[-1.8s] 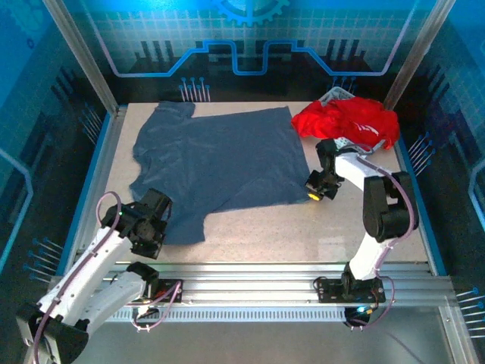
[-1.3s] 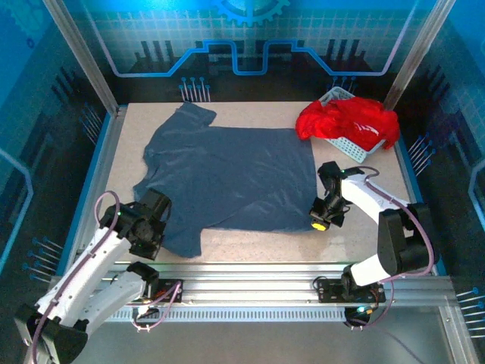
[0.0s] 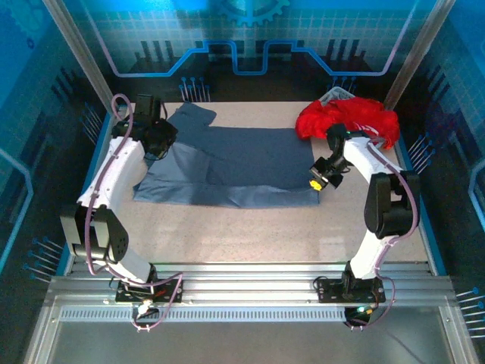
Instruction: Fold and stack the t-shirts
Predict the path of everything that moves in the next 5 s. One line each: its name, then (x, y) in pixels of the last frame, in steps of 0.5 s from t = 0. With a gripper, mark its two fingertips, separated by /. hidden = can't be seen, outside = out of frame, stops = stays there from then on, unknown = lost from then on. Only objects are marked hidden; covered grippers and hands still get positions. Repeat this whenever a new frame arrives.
blue t-shirt: (220, 162) (220, 162) (220, 161) (220, 160) (220, 160) (220, 162) (221, 172) (222, 182) stops
robot's left gripper: (170, 140)/(170, 140) (164, 140)/(164, 139) (162, 138)/(162, 138) (168, 137)/(170, 134) (155, 168)/(160, 160) (164, 195)/(166, 191) (164, 216)/(167, 210) (207, 182)/(215, 178) (207, 185)/(214, 183) (208, 184)/(210, 183) (209, 183)/(209, 183)
robot's right gripper: (314, 187)/(314, 187) (313, 180)/(314, 181) (313, 178)/(313, 178) (309, 177)/(313, 179) (307, 178)/(313, 183) (299, 195)/(302, 197) (305, 207)/(315, 212) (269, 170)/(278, 175) (265, 169)/(274, 173) stops

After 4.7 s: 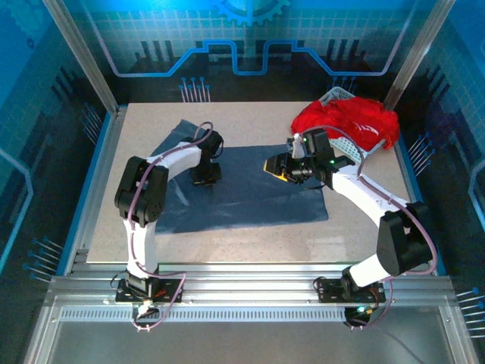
blue t-shirt: (223, 185) (223, 185) (223, 185) (223, 185) (222, 188) (219, 197) (219, 202) stops
robot's left gripper: (209, 183)/(210, 183) (212, 181)/(212, 181) (217, 181)/(217, 181) (193, 187)/(202, 185) (173, 215)/(178, 210) (164, 227)/(168, 222) (159, 182)/(166, 172) (176, 144)/(184, 136) (174, 138)/(182, 129) (176, 134)/(184, 125) (176, 133)/(186, 125)
robot's right gripper: (265, 168)/(274, 173) (264, 170)/(273, 175) (264, 171)/(272, 176) (286, 179)/(293, 185) (298, 206)/(304, 210) (291, 231)/(299, 235) (302, 186)/(313, 193) (307, 165)/(315, 170) (307, 163)/(315, 166) (312, 164)/(312, 164) (310, 164)/(310, 164)

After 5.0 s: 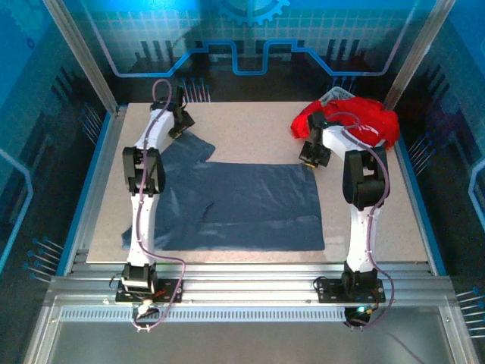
blue t-shirt: (219, 202) (219, 202) (219, 203) (220, 204) (222, 208) (224, 217) (224, 219) stops
robot's left gripper: (176, 133)/(186, 125) (178, 138)/(188, 132) (183, 141)/(184, 141) (178, 145)/(178, 145) (157, 173)/(158, 173) (139, 205)/(140, 205) (135, 213)/(135, 213) (134, 225)/(134, 225) (134, 232)/(134, 232) (137, 236)/(137, 236) (137, 244)/(145, 235)
robot's right gripper: (310, 164)/(310, 164) (309, 165)/(310, 165) (309, 164)/(309, 165) (306, 158)/(306, 158) (312, 170)/(312, 170) (319, 195)/(320, 195) (319, 199)/(320, 199) (322, 207)/(322, 207) (319, 206)/(329, 210) (317, 205)/(321, 207) (316, 209)/(318, 210)

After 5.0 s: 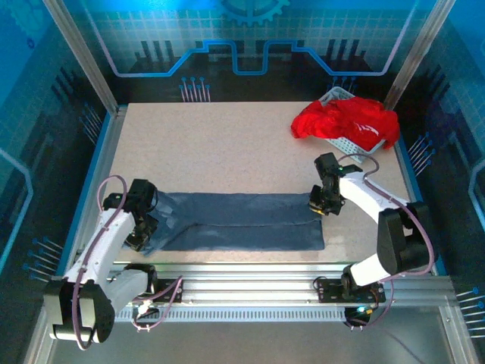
blue t-shirt: (224, 221) (224, 221) (224, 221) (224, 221) (224, 221) (227, 219) (237, 209) (248, 198) stops
robot's left gripper: (137, 244)/(145, 235) (154, 220)/(163, 212) (157, 216)/(166, 208) (159, 216)/(167, 209) (150, 217)/(159, 208) (158, 202)/(162, 197) (177, 195)/(184, 188) (176, 184)/(184, 175) (199, 194)/(208, 188) (197, 190)/(206, 185) (204, 198)/(210, 195)
robot's right gripper: (316, 209)/(318, 210) (313, 219)/(322, 225) (318, 213)/(318, 213) (317, 216)/(317, 216) (318, 207)/(325, 211) (300, 204)/(303, 206) (317, 189)/(319, 192) (315, 171)/(322, 174) (283, 177)/(289, 179) (269, 176)/(275, 179) (269, 176)/(275, 179)

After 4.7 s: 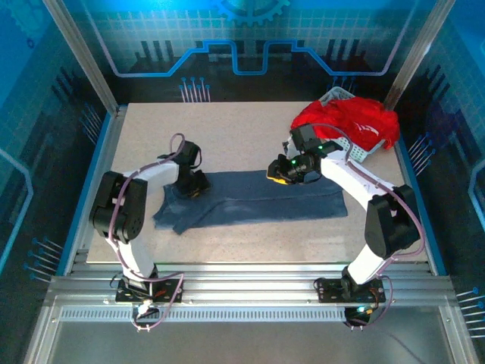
robot's left gripper: (198, 193)/(206, 188) (207, 205)/(212, 203) (216, 220)/(222, 216) (212, 213)/(217, 208) (226, 214)/(231, 211) (225, 210)/(234, 205) (167, 206)/(174, 198) stops
robot's right gripper: (269, 176)/(275, 179) (268, 176)/(274, 179) (268, 176)/(274, 179) (268, 177)/(273, 180) (267, 182)/(273, 185) (267, 182)/(272, 185) (258, 182)/(263, 184) (250, 179)/(255, 181) stops

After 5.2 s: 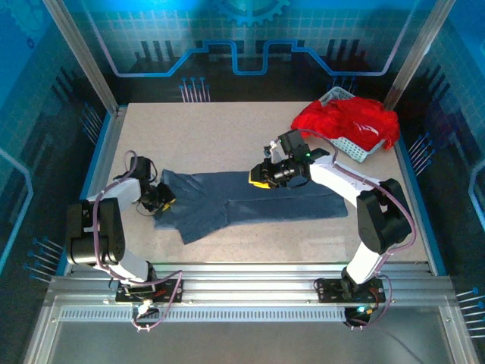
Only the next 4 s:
robot's left gripper: (169, 204)/(173, 200) (171, 202)/(173, 200) (172, 201)/(174, 199) (174, 197)/(177, 195) (174, 194)/(179, 192) (175, 196)/(180, 194) (175, 202)/(175, 202) (169, 202)/(170, 202) (170, 184)/(170, 183)

